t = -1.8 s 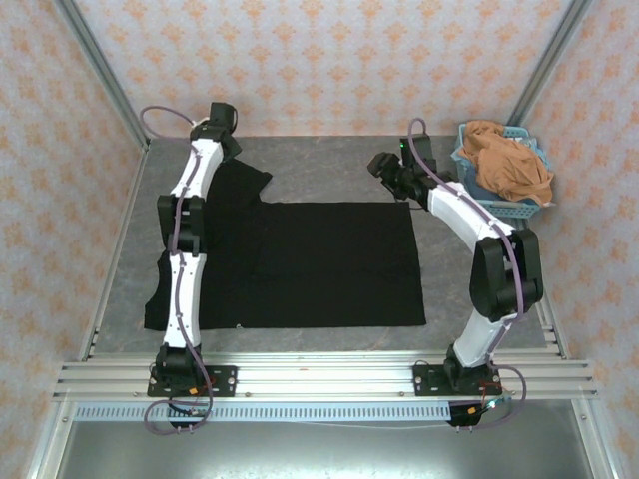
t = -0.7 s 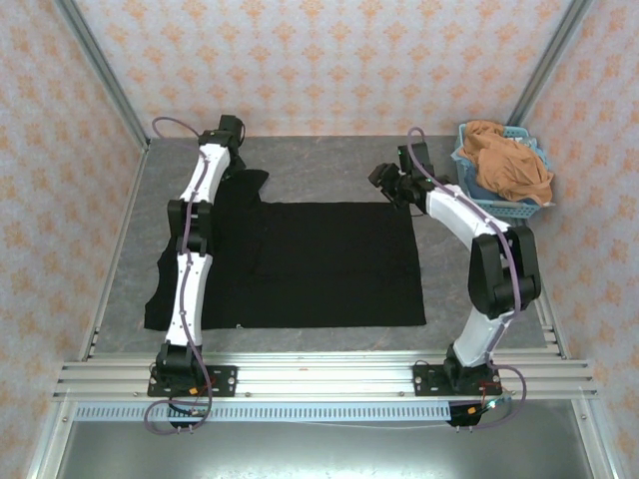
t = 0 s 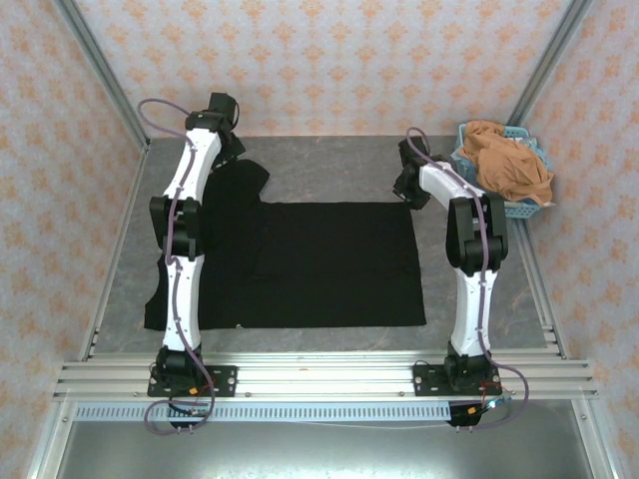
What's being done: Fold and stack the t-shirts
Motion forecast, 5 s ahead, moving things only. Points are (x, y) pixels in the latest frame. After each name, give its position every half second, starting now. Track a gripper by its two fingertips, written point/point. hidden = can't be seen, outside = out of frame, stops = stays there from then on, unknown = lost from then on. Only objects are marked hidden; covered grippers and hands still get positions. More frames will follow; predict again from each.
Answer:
black t-shirt with floral print: (288, 257) (288, 257) (299, 252) (310, 249) (312, 260) (312, 270) stops
robot's left gripper: (225, 162)/(225, 162) (228, 165)/(228, 165) (236, 164)/(236, 164) (239, 163)/(239, 163) (213, 199)/(213, 199) (196, 252)/(196, 252) (193, 269)/(193, 269) (197, 277)/(197, 277) (190, 281)/(190, 281) (190, 284)/(190, 284) (197, 295)/(197, 295)
robot's right gripper: (403, 194)/(413, 202) (404, 202)/(409, 205) (419, 192)/(419, 192) (425, 187)/(425, 187) (437, 206)/(437, 206) (442, 244)/(442, 244) (444, 242)/(444, 242) (446, 250)/(446, 250) (445, 252)/(449, 254) (437, 252)/(445, 257) (426, 257)/(432, 262)

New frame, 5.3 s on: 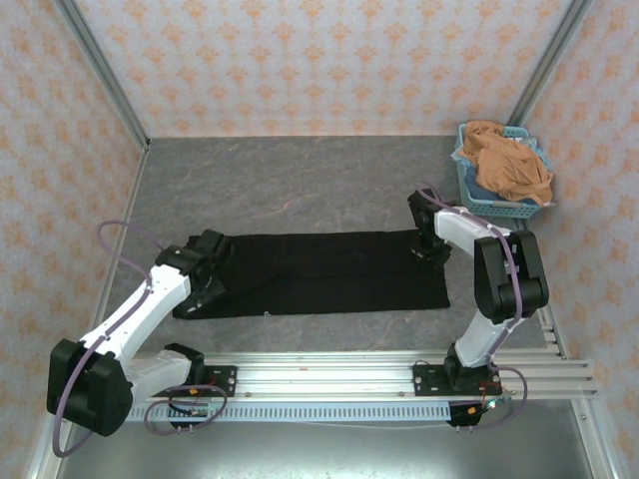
black t-shirt with floral print: (312, 273) (312, 273) (312, 273) (312, 273) (311, 272) (320, 260) (340, 245) (352, 247) (354, 247) (345, 245) (330, 241)
robot's left gripper: (198, 299)/(198, 299) (193, 290)/(193, 290) (183, 289)/(199, 281) (169, 237)/(190, 221) (214, 293)/(220, 288) (228, 247)/(234, 243) (294, 174)/(301, 168) (297, 156)/(312, 143) (307, 207)/(313, 200) (310, 199)/(316, 193) (279, 184)/(292, 174)
robot's right gripper: (425, 258)/(432, 262) (425, 257)/(432, 261) (425, 254)/(433, 258) (423, 235)/(435, 242) (409, 238)/(419, 242) (419, 253)/(428, 256) (395, 297)/(403, 303) (384, 282)/(396, 295) (381, 258)/(390, 262) (354, 263)/(361, 268) (343, 253)/(354, 262)

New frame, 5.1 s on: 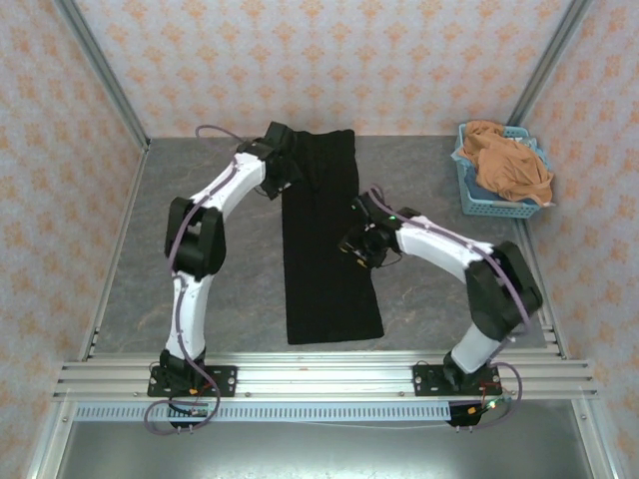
black t-shirt with floral print: (326, 241) (326, 241) (326, 241) (326, 241) (326, 241) (326, 241) (326, 240) (324, 235) (323, 224) (323, 206) (323, 198)
robot's left gripper: (279, 191)/(294, 181) (265, 325)/(287, 320) (286, 336)/(300, 330) (290, 334)/(293, 333) (296, 330)/(296, 330) (293, 333)/(293, 333) (289, 334)/(289, 334) (287, 331)/(287, 331) (284, 281)/(284, 281) (284, 221)/(284, 221) (284, 199)/(284, 199)
robot's right gripper: (346, 249)/(359, 259) (373, 299)/(392, 308) (376, 316)/(395, 325) (371, 326)/(387, 334) (371, 331)/(382, 337) (376, 331)/(387, 336) (375, 330)/(375, 330) (371, 323)/(371, 323) (367, 275)/(367, 275) (359, 218)/(359, 218) (357, 200)/(357, 200)

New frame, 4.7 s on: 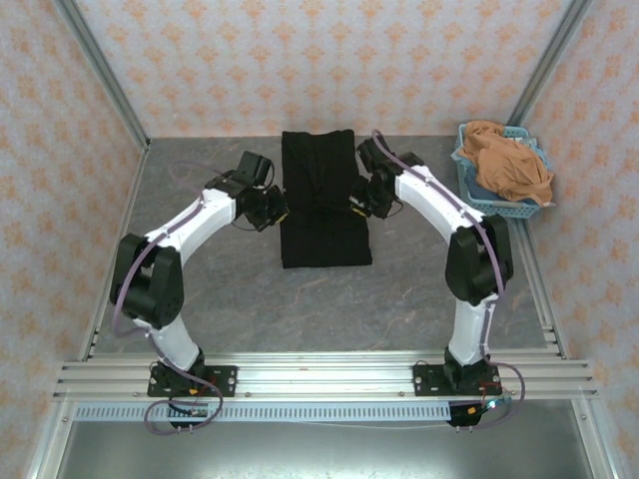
black t-shirt with floral print: (323, 201) (323, 196) (323, 194) (323, 194) (323, 194) (322, 192) (321, 187) (319, 242) (321, 254) (321, 249) (321, 244)
robot's left gripper: (283, 214)/(283, 214) (287, 195)/(287, 195) (282, 192)/(289, 186) (265, 226)/(278, 211) (284, 259)/(293, 244) (292, 245)/(292, 245) (291, 223)/(291, 223) (285, 298)/(285, 298) (286, 285)/(286, 285) (279, 250)/(279, 249) (276, 216)/(284, 209)
robot's right gripper: (359, 210)/(359, 210) (357, 197)/(357, 197) (350, 182)/(359, 189) (366, 200)/(382, 212) (359, 242)/(374, 256) (360, 245)/(363, 249) (363, 226)/(363, 226) (370, 291)/(370, 291) (369, 272)/(369, 272) (364, 229)/(364, 229) (345, 192)/(354, 201)

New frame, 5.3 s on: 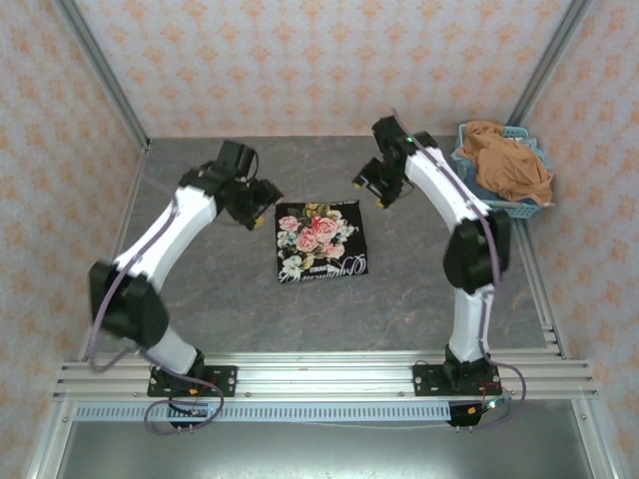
black t-shirt with floral print: (321, 241) (321, 241) (321, 241) (284, 220) (242, 197) (200, 173) stops
robot's left gripper: (263, 218)/(278, 202) (322, 287)/(335, 266) (338, 287)/(345, 265) (321, 244)/(321, 243) (236, 208)/(236, 208) (214, 197)/(214, 197) (194, 198)/(207, 172) (160, 219)/(187, 187) (155, 270)/(192, 254) (176, 242)/(212, 234) (171, 243)/(205, 231)
robot's right gripper: (359, 188)/(375, 200) (373, 244)/(386, 260) (377, 239)/(388, 256) (378, 242)/(389, 258) (374, 236)/(385, 252) (367, 221)/(378, 237) (359, 194)/(376, 220) (395, 165)/(422, 188) (439, 238)/(476, 251) (439, 233)/(474, 245) (449, 218)/(481, 232)

